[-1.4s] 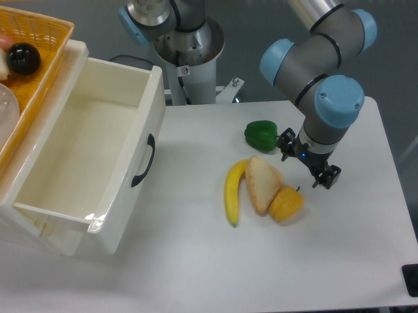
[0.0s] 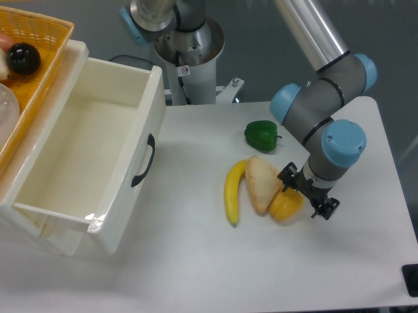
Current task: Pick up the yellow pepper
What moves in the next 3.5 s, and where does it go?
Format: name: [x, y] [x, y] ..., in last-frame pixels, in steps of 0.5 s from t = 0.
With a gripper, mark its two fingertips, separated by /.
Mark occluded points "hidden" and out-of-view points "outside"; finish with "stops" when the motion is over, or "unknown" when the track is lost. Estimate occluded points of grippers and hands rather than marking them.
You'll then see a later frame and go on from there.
yellow bell pepper: [287, 204] [287, 204] [287, 204] [287, 204] [287, 204] [287, 205] [289, 206] [297, 203]
gripper: [315, 213]/[288, 190] [310, 216]/[283, 192] [307, 213]/[281, 190] [312, 212]/[285, 189] [307, 211]/[280, 189] [303, 212]/[277, 189] [296, 208]/[286, 200] [309, 200]/[301, 193]

